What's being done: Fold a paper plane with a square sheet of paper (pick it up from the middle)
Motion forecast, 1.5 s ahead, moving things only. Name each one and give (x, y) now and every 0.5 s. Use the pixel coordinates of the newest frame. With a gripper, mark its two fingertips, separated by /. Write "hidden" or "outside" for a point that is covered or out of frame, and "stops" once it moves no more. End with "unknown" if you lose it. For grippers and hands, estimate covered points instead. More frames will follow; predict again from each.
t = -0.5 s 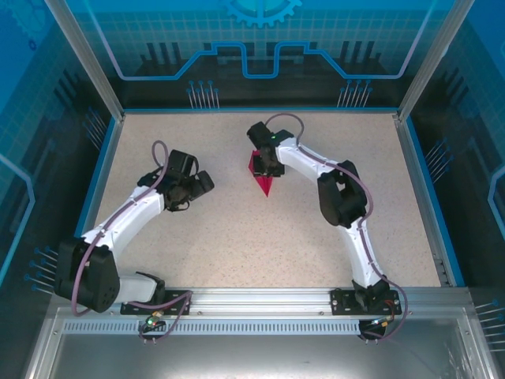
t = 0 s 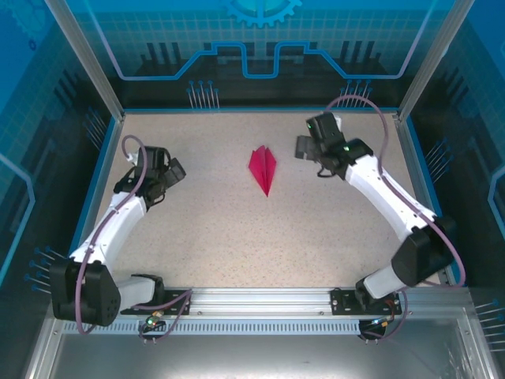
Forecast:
robot's left gripper: (149, 185)/(174, 170) (142, 191)/(169, 181) (158, 180)/(184, 176) (163, 177)/(189, 176)
robot's right gripper: (304, 147)/(335, 151) (346, 185)/(375, 188) (334, 176)/(362, 176) (328, 176)/(355, 173)

